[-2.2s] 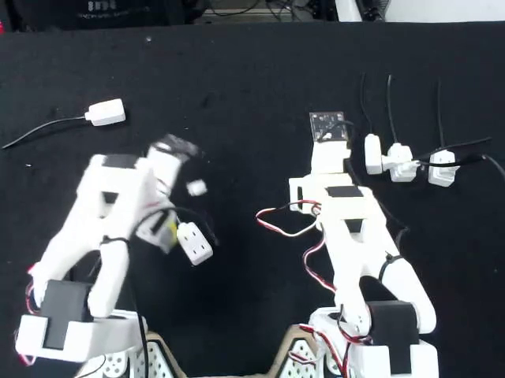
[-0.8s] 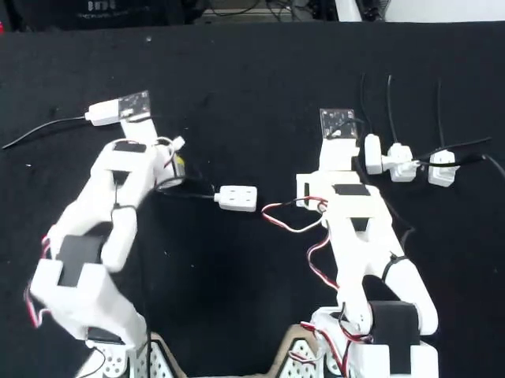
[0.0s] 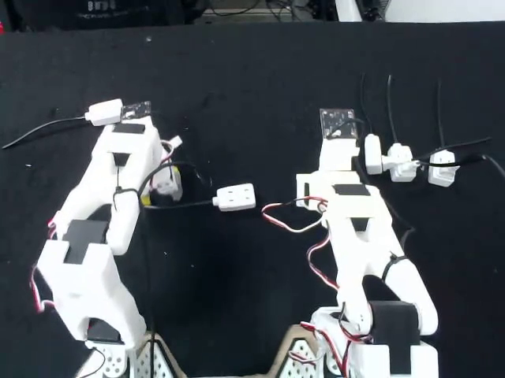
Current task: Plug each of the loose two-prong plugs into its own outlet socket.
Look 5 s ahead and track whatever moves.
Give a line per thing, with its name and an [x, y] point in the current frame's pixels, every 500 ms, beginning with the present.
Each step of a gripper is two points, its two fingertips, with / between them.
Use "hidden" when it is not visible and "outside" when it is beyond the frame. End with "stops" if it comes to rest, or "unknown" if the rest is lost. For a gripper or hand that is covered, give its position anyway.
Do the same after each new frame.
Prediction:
white two-prong plug with black cord: hidden [114, 225] [112, 227] hidden hidden hidden [268, 229] [268, 229] [266, 227] stops
left gripper: [167, 185]/[144, 202] [137, 198]/[111, 207] [123, 224]/[107, 222] [122, 209]/[108, 207] [124, 184]/[111, 184] [253, 213]/[244, 217] [218, 196]/[197, 205] [176, 195]/[154, 202] [165, 193]/[144, 204] [159, 191]/[140, 206] [159, 191]/[140, 206]
right gripper: [318, 198]/[334, 198] [318, 198]/[334, 198] [318, 198]/[334, 198] [318, 198]/[334, 198] [318, 198]/[334, 198] [318, 198]/[334, 198] [302, 206]/[318, 205] [285, 211]/[303, 205] [271, 222]/[284, 210] [263, 229]/[273, 213] [262, 223]/[280, 216]

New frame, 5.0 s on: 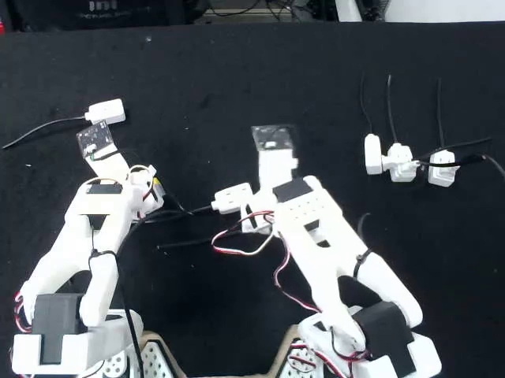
white two-prong plug with black cord: [264, 225] [264, 225] [260, 228] [270, 220] [320, 172] [303, 200] [286, 228] [284, 235] [284, 235] hidden hidden
left gripper: [159, 191]/[140, 206] [159, 191]/[140, 206] [159, 191]/[140, 206] [159, 191]/[140, 206] [159, 191]/[140, 206] [154, 190]/[135, 206] [148, 189]/[129, 205] stops
right gripper: [262, 223]/[280, 216] [266, 224]/[282, 220] [261, 218]/[273, 221] [268, 209]/[280, 213] [313, 164]/[326, 161] [296, 193]/[308, 189] [278, 223]/[290, 217] [275, 231]/[288, 225] [274, 230]/[286, 224] [259, 228]/[265, 216] [257, 272]/[260, 260]

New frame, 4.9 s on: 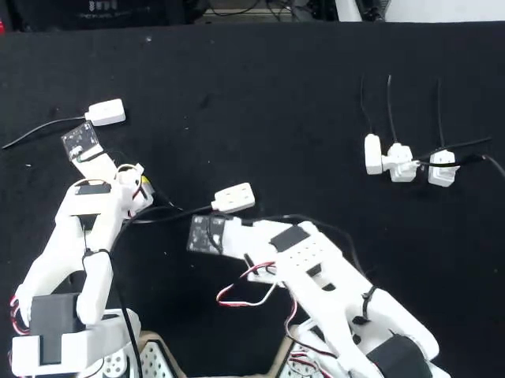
left gripper: [148, 189]/[129, 205] [148, 189]/[129, 205] [158, 185]/[135, 199] [167, 181]/[140, 193] [176, 179]/[146, 188] [186, 184]/[155, 189] [196, 189]/[164, 190] [200, 192]/[168, 191] [202, 193]/[169, 192] [200, 193]/[167, 192] [195, 188]/[162, 187]
right gripper: [256, 272]/[260, 260] [259, 272]/[263, 261] [239, 252]/[244, 241] [219, 231]/[226, 222] [203, 215]/[212, 207] [206, 217]/[215, 208] [209, 218]/[218, 209] [210, 219]/[220, 210] [211, 220]/[220, 211] [211, 220]/[221, 211] [208, 225]/[218, 216]

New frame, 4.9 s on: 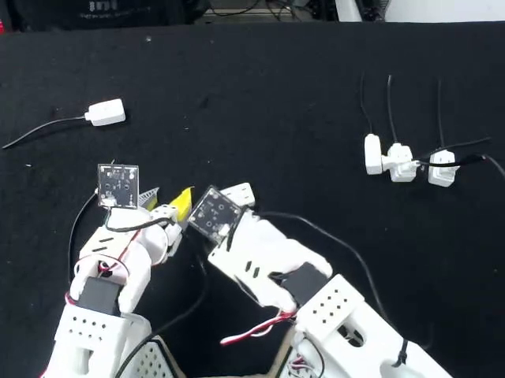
left gripper: [192, 187]/[159, 187] [209, 191]/[177, 186] [209, 191]/[176, 185] [208, 191]/[176, 185] [208, 192]/[176, 186] [208, 193]/[176, 187] [208, 196]/[177, 191] [208, 202]/[178, 197] stops
right gripper: [207, 226]/[216, 217] [215, 222]/[224, 213] [212, 221]/[222, 211] [210, 219]/[221, 210] [209, 218]/[220, 209] [209, 217]/[219, 209] [216, 213]/[226, 205] [233, 205]/[244, 197] [249, 195]/[261, 189] [249, 189]/[262, 183] [248, 186]/[261, 180]

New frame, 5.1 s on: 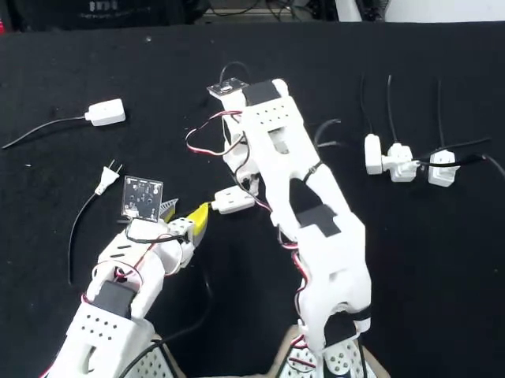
white outlet socket with black cord: [234, 198] [234, 198] [234, 198] [235, 198] [235, 198] [235, 198] [235, 200] [235, 211] stops
white two-prong plug with black cord: [253, 185] [252, 184] [252, 184] [252, 185] [252, 187] [241, 165] [243, 180] [242, 183] [251, 195] [254, 197] [260, 196]
right gripper: [248, 185]/[260, 180] [246, 184]/[259, 179] [246, 184]/[259, 178] [246, 185]/[259, 179] [247, 187]/[259, 180] [236, 166]/[248, 160] [238, 180]/[249, 174] [236, 184]/[248, 177] [245, 195]/[257, 188] [247, 197]/[259, 190] [254, 195]/[265, 189]

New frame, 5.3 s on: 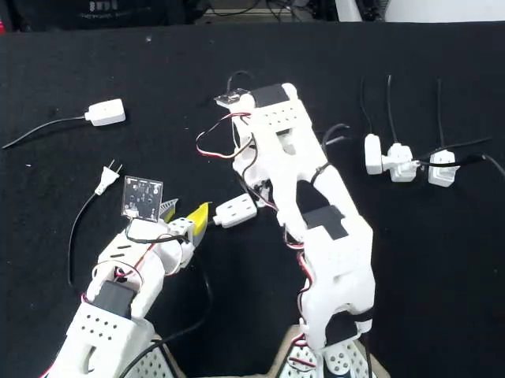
white outlet socket with black cord: [235, 211] [235, 211] [235, 211] [236, 210] [237, 211] [237, 210] [237, 210] [238, 211] [282, 189] [340, 156] [326, 158]
white two-prong plug with black cord: [264, 195] [260, 194] [255, 195] [252, 194] [251, 197] [250, 198] hidden hidden hidden hidden hidden
left gripper: [208, 202]/[178, 198] [208, 202]/[178, 198] [208, 202]/[178, 198] [208, 202]/[178, 198] [208, 202]/[178, 198] [203, 200]/[172, 197] [163, 189]/[137, 195] [134, 183]/[113, 196] stops
right gripper: [257, 195]/[269, 188] [253, 194]/[265, 187] [249, 195]/[260, 188] [246, 194]/[258, 188] [245, 196]/[259, 189] [239, 198]/[260, 188] [237, 211]/[254, 193] [241, 221]/[252, 199] [279, 198]/[294, 184] [330, 161]/[352, 160] [317, 163]/[339, 163]

